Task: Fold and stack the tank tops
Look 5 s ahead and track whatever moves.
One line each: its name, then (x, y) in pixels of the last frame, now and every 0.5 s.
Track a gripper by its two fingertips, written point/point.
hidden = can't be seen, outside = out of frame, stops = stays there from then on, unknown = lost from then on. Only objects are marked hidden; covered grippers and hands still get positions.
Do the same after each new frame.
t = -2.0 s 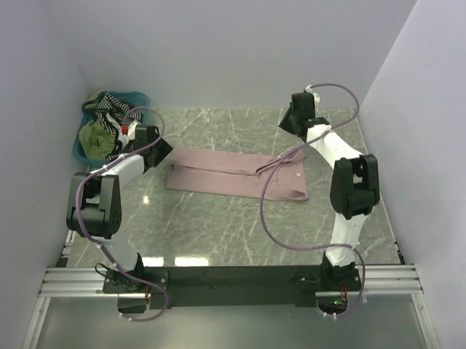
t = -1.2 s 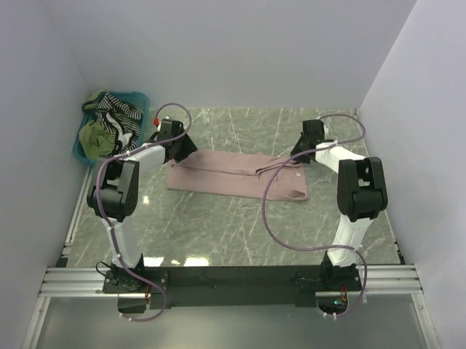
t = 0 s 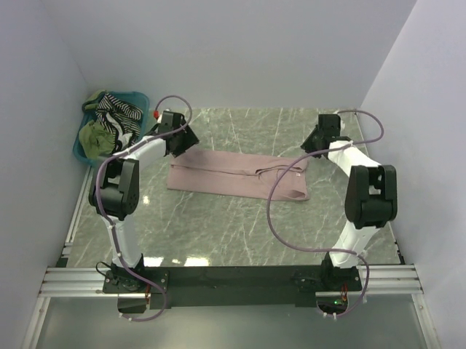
robot's left gripper: (185, 151)/(198, 142) (201, 167)/(212, 160) (202, 177)/(213, 170) (203, 176)/(214, 169) (187, 176)/(198, 167) (180, 149)/(190, 145) (191, 155)/(208, 158) (204, 160)/(218, 171) (208, 156)/(220, 168) (208, 165)/(222, 175) (206, 168)/(222, 172)
robot's right gripper: (303, 148)/(306, 150) (299, 184)/(299, 184) (303, 197)/(303, 197) (305, 186)/(305, 186) (308, 187)/(308, 187) (309, 175)/(310, 175) (294, 173)/(298, 178) (296, 178)/(300, 184) (294, 176)/(298, 182) (298, 169)/(301, 175) (296, 158)/(299, 162)

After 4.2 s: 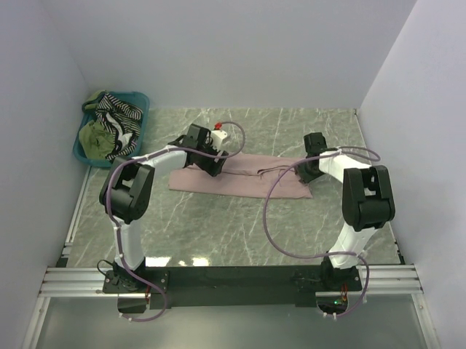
pink tank top: (240, 174) (242, 171) (241, 174) (251, 184) (262, 193) (267, 198) stops
robot's left gripper: (208, 161)/(221, 172) (207, 164)/(222, 172) (206, 178)/(224, 177) (244, 209)/(261, 199) (250, 217)/(268, 204) (221, 192)/(241, 184) (200, 234)/(218, 232) (206, 237)/(224, 237) (217, 243)/(232, 244) (223, 244)/(223, 244) (219, 245)/(219, 245)
robot's right gripper: (298, 174)/(301, 180) (297, 166)/(301, 171) (293, 152)/(297, 156) (286, 142)/(290, 146) (287, 134)/(293, 138) (303, 131)/(311, 137) (292, 217)/(298, 222) (279, 253)/(287, 256) (268, 260)/(278, 265) (264, 260)/(270, 263) (266, 263)/(266, 263)

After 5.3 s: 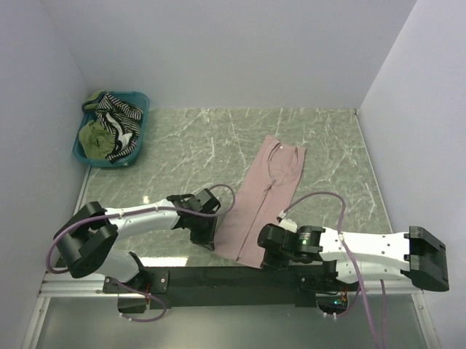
pink tank top: (262, 202) (268, 191) (270, 184) (271, 180) (271, 180) (271, 180) (270, 180) (263, 178) (247, 173) stops
robot's left gripper: (213, 248)/(213, 248) (237, 206)/(237, 206) (251, 183)/(251, 183) (257, 170)/(257, 170) (245, 157)/(258, 153) (245, 186)/(248, 185) (259, 206)/(267, 205) (230, 199)/(236, 197) (197, 170)/(209, 164) (196, 190)/(207, 185) (204, 202)/(216, 198)
robot's right gripper: (263, 265)/(263, 265) (275, 235)/(275, 235) (285, 209)/(285, 209) (287, 197)/(287, 197) (288, 179)/(295, 183) (285, 182)/(292, 185) (294, 188)/(301, 192) (288, 179)/(294, 182) (267, 175)/(274, 178) (242, 149)/(250, 149) (241, 158)/(248, 158)

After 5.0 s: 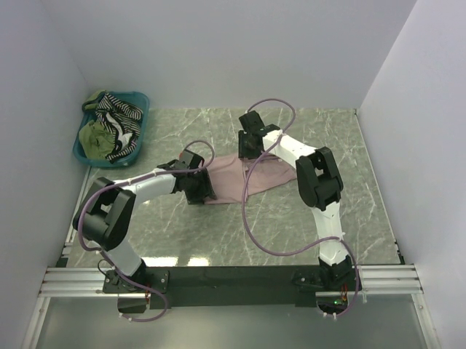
robot's left gripper: (204, 202)/(216, 198) (202, 204)/(213, 200) (203, 205)/(216, 200) (205, 205)/(218, 200) (206, 206)/(218, 200) (204, 206)/(218, 201) (195, 192)/(207, 186) stops
robot's right gripper: (241, 158)/(248, 158) (240, 160)/(247, 160) (239, 158)/(246, 158) (237, 158)/(243, 158) (243, 154)/(243, 154) (248, 153)/(254, 154) (250, 187)/(255, 187) (240, 193)/(246, 194) (242, 194)/(248, 195) (245, 195)/(245, 195) (249, 186)/(249, 186)

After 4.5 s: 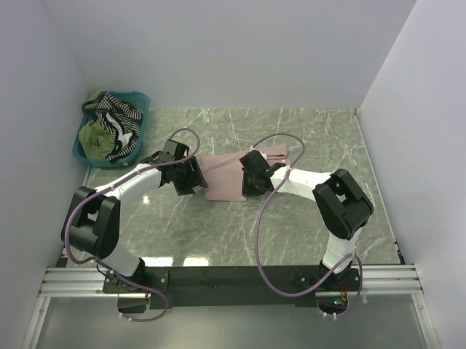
robot's left gripper: (195, 192)/(207, 186) (195, 194)/(207, 188) (197, 200)/(209, 194) (207, 200)/(219, 194) (210, 199)/(215, 197) (211, 200)/(211, 200) (204, 206)/(213, 202) (201, 168)/(209, 164) (202, 166)/(209, 162) (204, 165)/(210, 161) (206, 164)/(209, 162)
robot's right gripper: (245, 195)/(245, 195) (249, 185)/(249, 185) (253, 186)/(253, 186) (253, 186)/(253, 186) (254, 186)/(254, 186) (254, 186)/(254, 186) (254, 185)/(260, 185) (229, 186)/(235, 185) (205, 195)/(211, 193) (213, 199)/(219, 196) (214, 200)/(218, 198)

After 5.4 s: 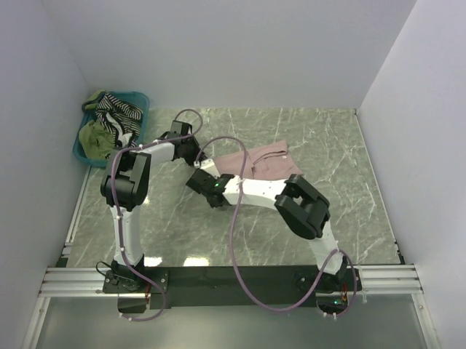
pink tank top: (251, 170) (250, 169) (230, 178) (208, 186) (217, 185) (224, 186) (232, 189) (235, 190) stops
robot's left gripper: (209, 162)/(209, 162) (206, 165)/(206, 165) (181, 166)/(181, 166) (180, 148)/(180, 148) (212, 141)/(212, 141) (236, 150)/(236, 150) (253, 165)/(253, 165) (257, 165)/(264, 162) (229, 139)/(231, 138) (221, 190)/(221, 190) (220, 192)/(225, 190)
robot's right gripper: (221, 198)/(221, 198) (220, 198)/(220, 198) (189, 204)/(189, 204) (178, 193)/(178, 193) (207, 189)/(207, 189) (229, 199)/(229, 199) (244, 211)/(244, 211) (248, 213)/(253, 215) (252, 194)/(257, 196) (244, 213)/(248, 215) (245, 209)/(248, 210)

